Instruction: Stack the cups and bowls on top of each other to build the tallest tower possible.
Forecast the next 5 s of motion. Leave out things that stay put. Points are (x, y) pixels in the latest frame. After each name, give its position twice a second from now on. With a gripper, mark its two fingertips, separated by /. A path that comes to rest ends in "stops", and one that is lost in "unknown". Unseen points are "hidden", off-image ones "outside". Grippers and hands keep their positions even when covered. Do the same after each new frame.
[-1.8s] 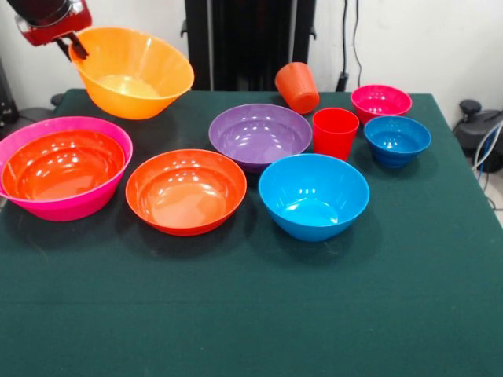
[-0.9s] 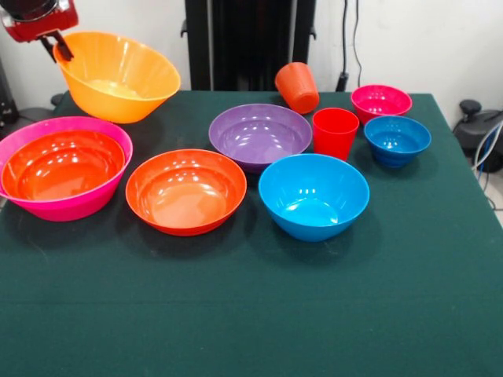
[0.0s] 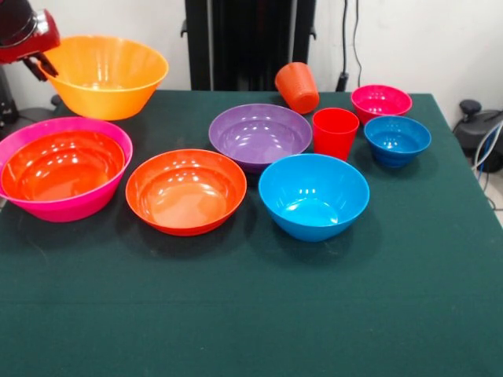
large yellow bowl: (104, 77) (99, 76) (92, 77) (78, 79) (66, 78) (56, 82) (63, 98) (81, 111) (92, 118) (98, 121) (98, 123)
large pink bowl: (61, 169) (60, 171) (60, 171) (60, 171) (60, 171) (60, 171) (60, 171) (65, 161) (73, 153) stops
shallow red-orange bowl: (63, 169) (61, 171) (61, 171) (61, 171) (61, 171) (61, 171) (61, 171) (63, 160) (70, 151) stops
gripper: (54, 78)/(54, 78) (49, 77)/(49, 77) (41, 71)/(41, 71) (24, 60)/(24, 60) (10, 59)/(10, 59) outside outside (27, 105)/(27, 105) (41, 116)/(41, 116) (47, 122)/(47, 122) (45, 129)/(45, 129)

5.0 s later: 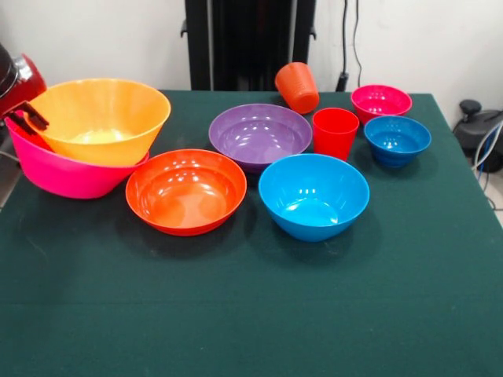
large yellow bowl: (98, 123) (97, 123) (81, 133) (66, 145) (61, 155) (62, 157) stops
large pink bowl: (76, 152) (75, 154) (70, 162) (66, 168) stops
shallow red-orange bowl: (74, 150) (72, 152) (67, 160) hidden hidden hidden hidden hidden hidden hidden hidden
gripper: (46, 129)/(46, 129) (45, 132)/(45, 132) (29, 142)/(29, 142) (3, 143)/(3, 143) outside outside outside (7, 129)/outside (29, 115)/(1, 126) (47, 101)/(21, 112) (68, 100)/(44, 111)

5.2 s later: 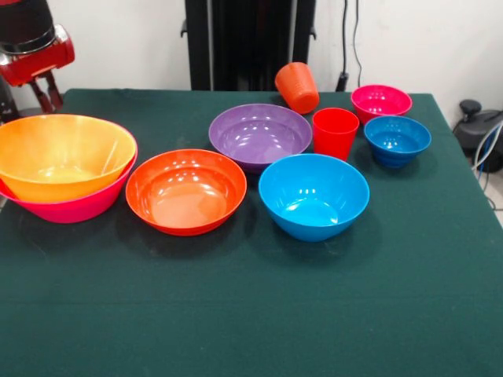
gripper: (68, 104)/(50, 112) (62, 117)/(62, 117) (59, 126)/(59, 126) (42, 136)/(42, 136) (24, 137)/(24, 137) (22, 146)/(22, 146) (56, 163)/(56, 163) (99, 177)/(99, 177) (104, 179)/(104, 179) stops

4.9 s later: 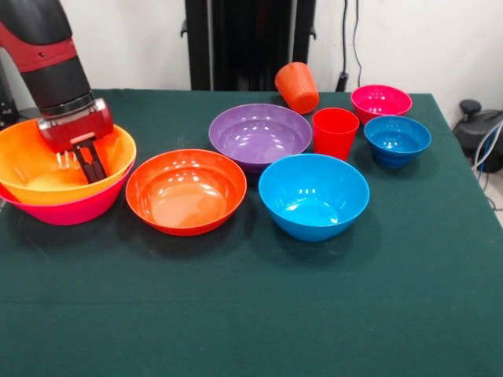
gripper: (104, 180)/(104, 180) (91, 164)/(91, 164) (62, 147)/(62, 147) (55, 149)/(55, 149) (49, 142)/(49, 142) (26, 112)/(26, 112) (19, 77)/(19, 77) (57, 51)/(57, 51) (107, 41)/(107, 41) (126, 42)/(126, 42) (131, 47)/(131, 47)

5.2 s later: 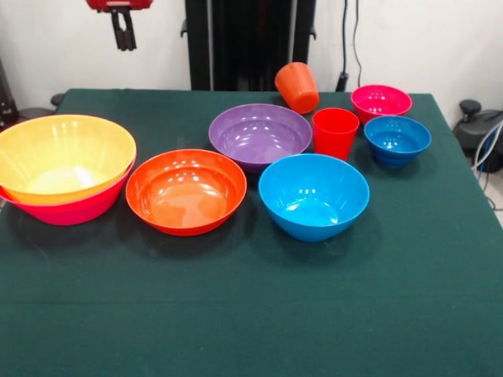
gripper: (132, 49)/(132, 49) (136, 52)/(136, 52) (155, 50)/(155, 50) (171, 47)/(171, 47) (181, 53)/(181, 53) (185, 59)/(185, 59) (194, 63)/(194, 63) (180, 64)/(180, 64) (173, 80)/(149, 78) (166, 110)/(142, 108) (191, 131)/(171, 129)

